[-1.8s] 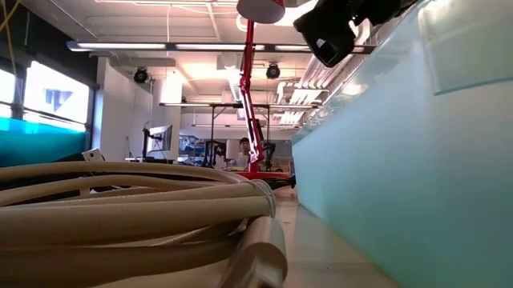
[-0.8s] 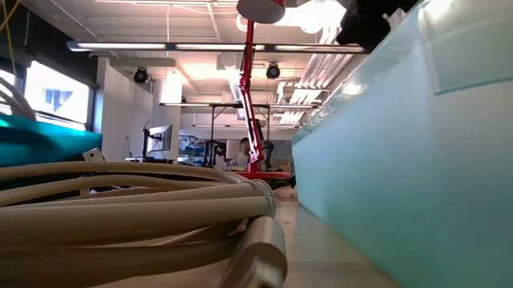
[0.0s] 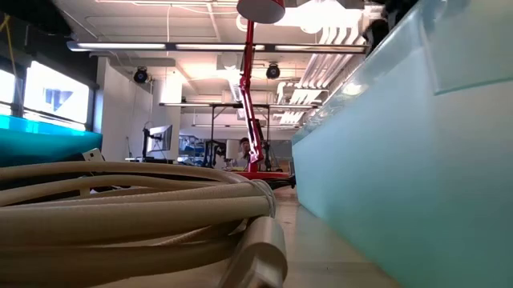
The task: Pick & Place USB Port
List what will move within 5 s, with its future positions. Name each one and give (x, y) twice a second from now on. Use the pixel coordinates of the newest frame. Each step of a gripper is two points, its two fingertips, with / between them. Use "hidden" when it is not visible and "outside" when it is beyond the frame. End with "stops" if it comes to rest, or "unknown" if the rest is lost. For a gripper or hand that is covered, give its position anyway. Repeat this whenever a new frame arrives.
robot's left gripper: (79, 31)/(67, 29) (170, 57)/(167, 60) (183, 62)/(178, 63) (182, 63)/(177, 63) (181, 63)/(176, 63) (173, 50)/(165, 50) (151, 21)/(139, 20) (138, 6)/(124, 2) (138, 6)/(125, 2) (137, 14)/(123, 11) (140, 15)/(126, 15)
robot's right gripper: (364, 87)/(355, 89) (405, 124)/(398, 124) (413, 159)/(397, 157) (417, 193)/(400, 190) (412, 199)/(409, 198) (421, 166)/(421, 166) (383, 65)/(382, 65) (415, 54)/(414, 54) (422, 98)/(402, 110) (390, 16)/(360, 52) outside/(495, 2)

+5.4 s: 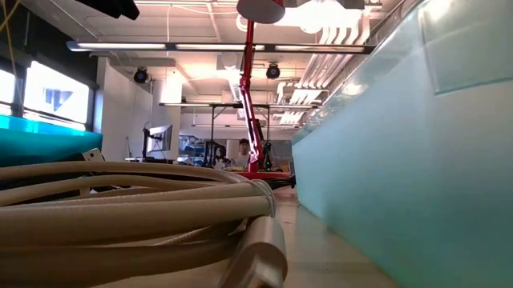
coiled white USB cable: hidden hidden hidden hidden hidden (337, 5) (324, 9) (312, 10) (310, 9) (312, 9) (292, 12)
robot's left gripper: (137, 15)/(123, 14) (143, 1)/outside outside outside outside outside outside outside outside outside outside

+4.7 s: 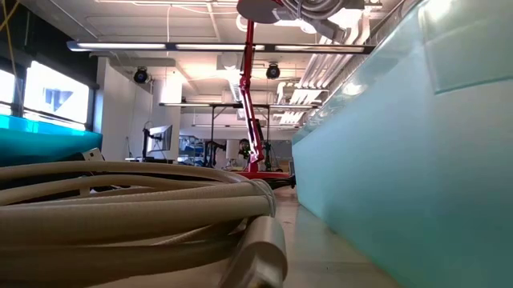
teal plastic bin: (43, 154) (43, 154) (43, 154) (38, 154) (25, 156) (15, 158) stops
coiled white USB cable: (313, 10) (279, 14) (245, 18) (224, 21) hidden hidden hidden hidden hidden hidden hidden
robot's left gripper: outside outside outside outside (70, 20)/(64, 21) outside outside outside outside outside outside
robot's right gripper: outside outside outside outside outside outside outside outside outside outside/(297, 3) outside/(298, 2)

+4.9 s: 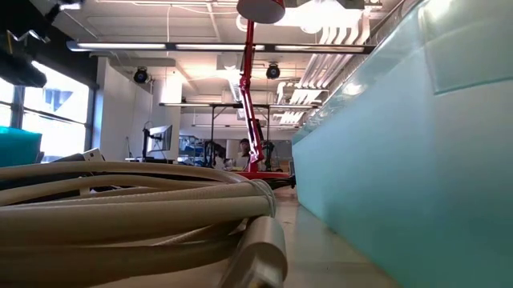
small black USB cable: (112, 189) (112, 189) (112, 189) (112, 189) (112, 189) (112, 189) (112, 189) (164, 117) hidden hidden hidden
robot's left gripper: outside outside outside (135, 63)/(106, 66) (145, 130)/(117, 133) (126, 161)/(93, 158) (117, 194)/(98, 195) (155, 136)/(154, 136) outside outside outside
robot's right gripper: outside/(297, 2) outside outside outside (323, 2)/(318, 11) (326, 13)/(321, 22) (332, 4)/(326, 14) outside outside outside outside

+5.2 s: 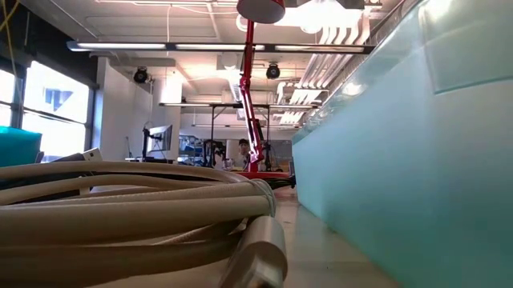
robot's left gripper: outside outside outside (254, 16)/(247, 17) (241, 28)/(233, 29) (188, 62)/(178, 62) (119, 56)/(104, 57) (93, 57)/(79, 60) (97, 69)/(85, 73) stops
robot's right gripper: outside outside outside outside (360, 4)/(359, 6) (369, 126)/(358, 131) (303, 82)/(298, 90) (302, 125)/(295, 129) (309, 179)/(302, 179) (303, 193)/(300, 192) (295, 163)/(295, 163)

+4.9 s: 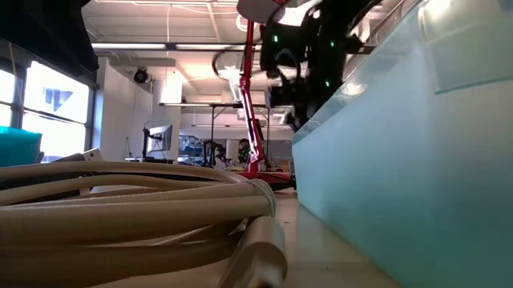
frosted pale blue bin: (423, 149) (423, 149) (423, 149) (423, 149) (423, 149) (423, 149) (423, 149) (423, 149) (422, 149) (410, 147) (407, 146)
bundled black USB cable: (289, 183) (289, 183) (289, 183) (289, 183) (290, 183) (289, 166) (283, 80) (362, 11) (339, 79) (310, 101) (306, 103)
robot's left gripper: (98, 68)/(86, 72) (98, 68)/(85, 73) (95, 70)/(82, 74) (100, 67)/(87, 72) (100, 66)/(88, 71) (101, 66)/(88, 71) (103, 65)/(90, 69) (105, 63)/(93, 68) (103, 63)/(90, 68) (103, 58)/(89, 62) (127, 44)/(117, 48)
robot's right gripper: (299, 178)/(299, 178) (284, 108)/(284, 108) (299, 140)/(298, 140) (305, 166)/(306, 167) (316, 195)/(316, 195) (302, 185)/(302, 184) (289, 112)/(289, 112) (377, 7)/(375, 9) (467, 145)/(462, 147) (429, 142)/(412, 161) (376, 16)/(362, 50)

